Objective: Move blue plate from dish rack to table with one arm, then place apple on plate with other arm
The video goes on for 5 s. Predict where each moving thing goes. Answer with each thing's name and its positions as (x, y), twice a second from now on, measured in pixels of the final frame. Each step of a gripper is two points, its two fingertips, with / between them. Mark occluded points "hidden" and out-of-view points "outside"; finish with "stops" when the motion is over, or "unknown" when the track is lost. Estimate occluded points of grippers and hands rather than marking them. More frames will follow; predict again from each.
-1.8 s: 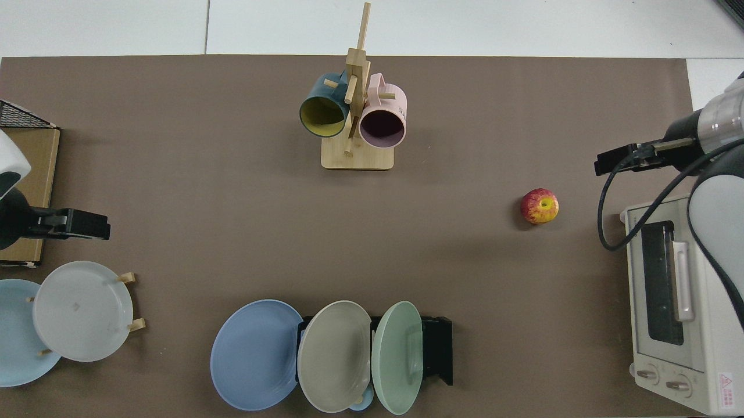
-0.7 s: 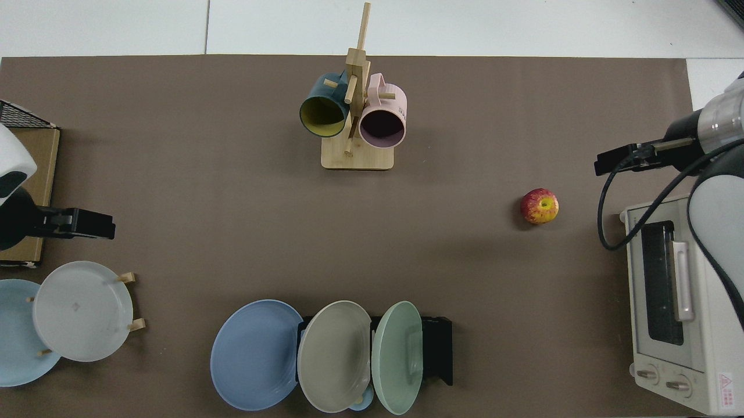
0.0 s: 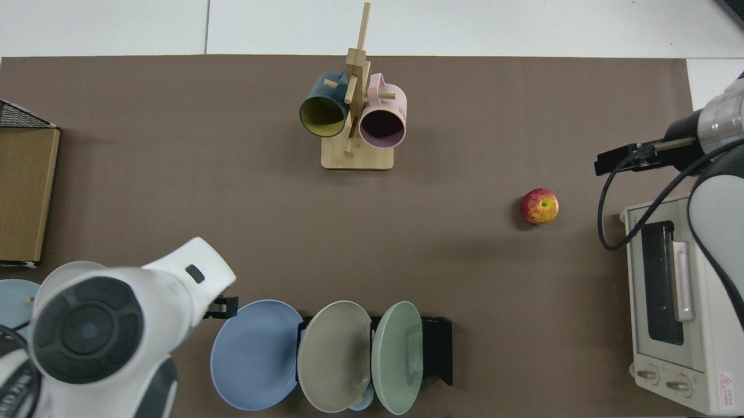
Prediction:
blue plate: (257, 354) (257, 354) (257, 354) (257, 351) (235, 327) (242, 279) (263, 251) (313, 248) (357, 251) stops
left gripper: (236, 303)/(235, 312) (210, 347)/(217, 354) (214, 350)/(219, 354) (215, 348)/(220, 351) (191, 324)/(196, 328) (197, 272)/(200, 278) (220, 243)/(220, 249) (276, 244)/(276, 249) (329, 247)/(329, 253) (320, 241)/(320, 249) (211, 228)/(208, 240)
right gripper: (598, 158)/(596, 171) (598, 158)/(596, 171) (598, 158)/(596, 171) (598, 158)/(596, 171) (598, 158)/(596, 171) (594, 159)/(593, 172) (583, 162)/(582, 174) (556, 175)/(558, 194) (535, 190)/(541, 221) (536, 192)/(542, 221) (536, 182)/(543, 215)

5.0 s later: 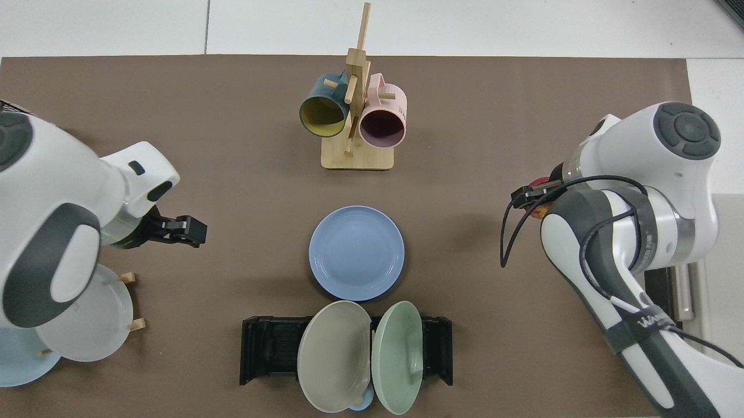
red-yellow apple: (543, 199) (437, 228) hidden hidden hidden hidden (356, 264) stops
left gripper: (206, 228)/(203, 239) (152, 232)/(150, 244) (152, 232)/(150, 244) (150, 232)/(148, 244) (150, 232)/(148, 244) (150, 232)/(148, 244) (150, 232)/(148, 244) (150, 232)/(148, 244) (150, 232)/(148, 244) (143, 230)/(140, 242) (132, 228)/(130, 239)
right gripper: (536, 181)/(543, 215) (432, 209)/(434, 245) (357, 231)/(357, 268) (356, 238)/(356, 273) (356, 244)/(356, 277) (356, 245)/(356, 279) (418, 212)/(418, 238) (541, 164)/(543, 175) (591, 166)/(593, 177) (596, 175)/(599, 187) (597, 179)/(600, 191)

